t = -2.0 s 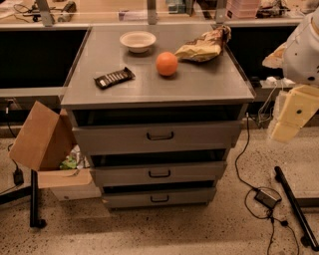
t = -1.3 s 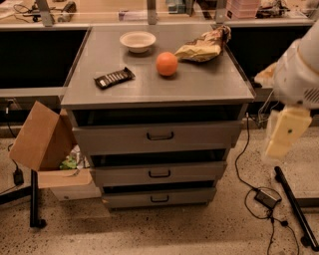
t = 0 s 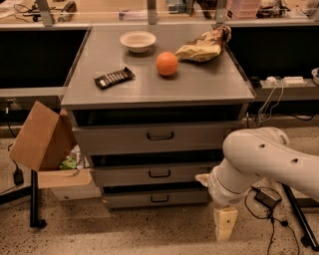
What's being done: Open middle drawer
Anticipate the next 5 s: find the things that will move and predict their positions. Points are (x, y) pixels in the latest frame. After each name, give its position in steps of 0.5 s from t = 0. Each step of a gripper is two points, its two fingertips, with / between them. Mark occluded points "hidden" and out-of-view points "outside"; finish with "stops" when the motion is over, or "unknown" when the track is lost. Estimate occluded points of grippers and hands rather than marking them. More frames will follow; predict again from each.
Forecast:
robot gripper: (196, 177)/(222, 240) (197, 177)/(222, 238) (198, 178)/(220, 233) (198, 173)/(218, 223) (197, 168)/(215, 216) (198, 166)/(216, 211) (198, 161)/(215, 203) (194, 159)/(211, 200) (191, 159)/(206, 195) (189, 160)/(200, 190) (188, 163)/(196, 186)

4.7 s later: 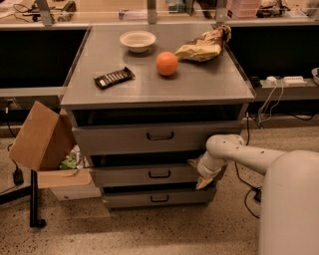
grey drawer with black handle: (159, 169) (159, 171) (159, 173) (159, 174) (159, 174) (159, 175) (159, 175) (159, 175) (159, 175) (159, 177) (160, 181)
robot gripper: (188, 161)/(198, 188) (188, 164)/(195, 185) (187, 166)/(193, 182) (187, 168)/(191, 180) (186, 168)/(191, 181) (185, 166)/(196, 189) (184, 164)/(201, 197) (182, 165)/(202, 204) (180, 169)/(199, 211) (180, 175)/(190, 206) (180, 182)/(185, 200)

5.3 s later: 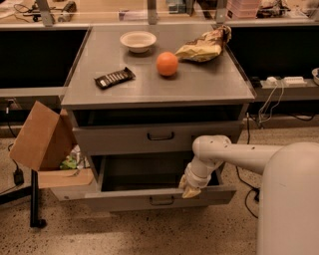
grey drawer with black handle: (160, 183) (160, 183) (160, 184) (160, 184) (160, 184) (160, 184) (160, 184) (160, 186) (160, 188) (161, 191) (161, 193)
robot gripper: (180, 187)/(183, 197) (180, 187)/(184, 197) (180, 188)/(184, 197) (180, 185)/(186, 201) (178, 177)/(192, 210) (178, 175)/(197, 219) (181, 183)/(200, 227) (183, 188)/(196, 222) (184, 193)/(191, 218) (186, 201)/(191, 216) (187, 204)/(191, 219)

